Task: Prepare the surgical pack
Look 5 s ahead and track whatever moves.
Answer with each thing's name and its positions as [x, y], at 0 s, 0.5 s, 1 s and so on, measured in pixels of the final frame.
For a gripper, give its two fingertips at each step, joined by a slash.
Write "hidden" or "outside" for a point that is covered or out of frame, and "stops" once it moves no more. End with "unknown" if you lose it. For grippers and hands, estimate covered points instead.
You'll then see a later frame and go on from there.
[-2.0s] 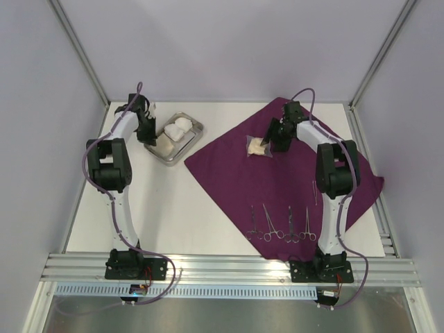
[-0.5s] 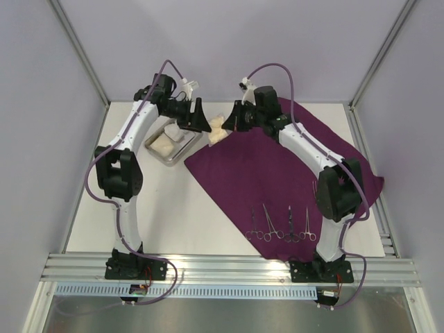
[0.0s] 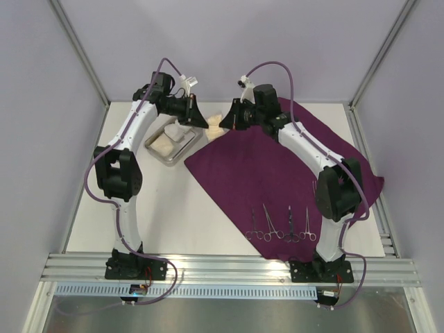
clear packet with beige contents: [216, 128] [186, 112] [184, 126] [184, 133] stops
robot's left gripper: [208, 126]/[208, 126] [178, 113]/[178, 113] [177, 127]/[177, 127] [179, 137]/[179, 137] [175, 137]/[180, 132] [163, 127]/[171, 123] [148, 126]/[158, 126] [147, 140]/[156, 141] [148, 140]/[157, 141] [148, 141]/[157, 141] [152, 139]/[159, 140]
robot's right gripper: [221, 125]/[221, 125] [226, 130]/[236, 132] [228, 134]/[239, 137] [229, 137]/[240, 139] [235, 140]/[247, 142] [263, 168]/[272, 169] [291, 193]/[298, 194] [311, 188]/[319, 191] [315, 187]/[320, 188] [314, 188]/[316, 189] [314, 186]/[314, 186]

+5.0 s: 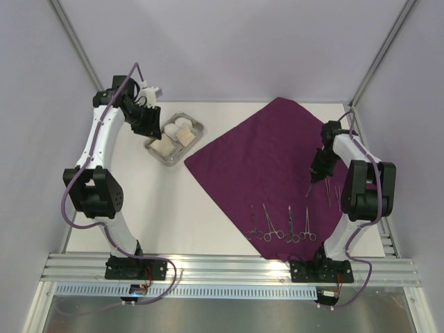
steel tweezers: [311, 186] [255, 139] [240, 128] [236, 128] [236, 128] hidden hidden hidden hidden [164, 130] [164, 133]
robot's left gripper: [156, 137]/[162, 138] [196, 125]/[201, 128] [204, 117]/[210, 128] [217, 132]/[217, 147] [224, 128]/[224, 142] [228, 124]/[229, 132] [228, 128]/[228, 129] [223, 124]/[223, 124] [169, 118]/[169, 118] [169, 129]/[169, 129] [168, 132]/[168, 132]
robot's right gripper: [313, 182]/[313, 182] [260, 132]/[260, 132] [247, 123]/[247, 123] [241, 123]/[241, 123] [235, 131]/[235, 131] [234, 127]/[234, 127] [233, 127]/[233, 127] [235, 122]/[238, 130] [262, 118]/[267, 127] [267, 121]/[272, 128] [269, 123]/[274, 130]

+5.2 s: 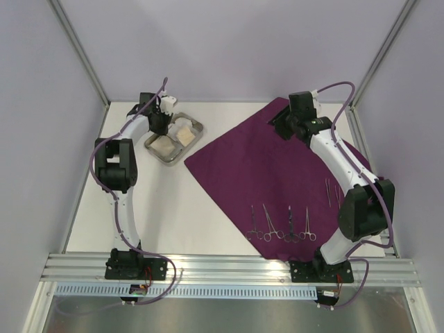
steel tweezers: [328, 192] [328, 192] [328, 192] [328, 192] [328, 192] [328, 192] [323, 188] [289, 162] [260, 139] hidden hidden
robot's left gripper: [167, 132]/[167, 132] [167, 134]/[168, 134] [165, 136]/[169, 138] [155, 120]/[160, 122] [151, 132]/[161, 137] [151, 133]/[162, 137] [151, 134]/[162, 138] [169, 124]/[177, 130] [217, 131]/[220, 146] [240, 135]/[241, 151] [243, 133]/[243, 144]
robot's right gripper: [270, 122]/[276, 130] [273, 122]/[279, 129] [278, 122]/[284, 130] [325, 154]/[335, 161] [327, 183]/[340, 188] [325, 191]/[333, 194] [329, 190]/[329, 190] [316, 160]/[316, 160] [265, 135]/[265, 135] [253, 136]/[253, 136] [250, 133]/[250, 133]

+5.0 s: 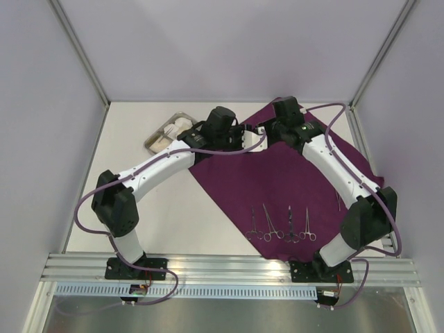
robot's left gripper: [243, 134]/[243, 144] [241, 136]/[241, 137] [239, 136]/[239, 136] [198, 124]/[198, 124] [162, 131]/[162, 131] [167, 136]/[167, 136] [167, 137]/[167, 137] [167, 139]/[167, 139] [165, 141]/[168, 142] [163, 137]/[166, 138] [146, 120]/[155, 124]
robot's right gripper: [250, 133]/[250, 133] [248, 135]/[248, 135] [247, 133]/[249, 137] [260, 125]/[264, 134] [267, 128]/[271, 136] [269, 130]/[274, 138] [271, 131]/[276, 138] [274, 131]/[278, 139] [274, 132]/[279, 139] [282, 133]/[288, 140] [338, 177]/[348, 184]

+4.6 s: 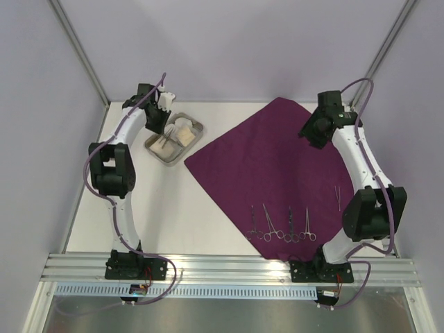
steel tweezers: [338, 198] [338, 198] [338, 198] [337, 197] [336, 197] [321, 164] [259, 140] hidden hidden hidden hidden
robot's left gripper: [160, 131]/[163, 133] [142, 122]/[154, 127] [144, 132]/[156, 138] [145, 133]/[157, 139] [146, 134]/[157, 139] [164, 122]/[172, 128] [214, 136]/[218, 149] [232, 139]/[233, 153] [240, 140]/[240, 149] stops
robot's right gripper: [302, 137]/[311, 144] [338, 185]/[349, 191] [335, 192]/[344, 196] [336, 195]/[340, 197] [337, 196]/[337, 196] [328, 162]/[328, 162] [264, 135]/[264, 135] [249, 142]/[249, 142] [248, 141]/[248, 141] stops

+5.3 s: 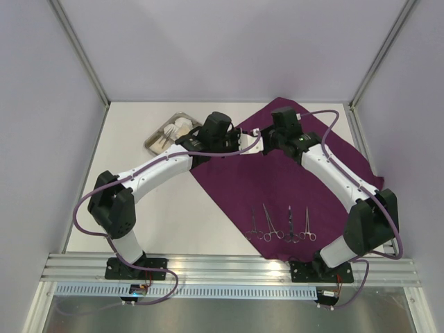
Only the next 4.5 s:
robot's left gripper: [240, 142]/[241, 146] [239, 142]/[239, 142] [237, 140]/[237, 140] [184, 128]/[184, 128] [158, 135]/[158, 135] [161, 133]/[161, 133] [162, 135]/[162, 135] stops
robot's right gripper: [246, 140]/[246, 140] [245, 141]/[245, 141] [247, 136]/[249, 142] [255, 128]/[259, 137] [257, 134]/[262, 142] [257, 137]/[263, 144] [258, 137]/[263, 144] [258, 137]/[263, 144] [260, 139]/[265, 146] [261, 139]/[267, 146]

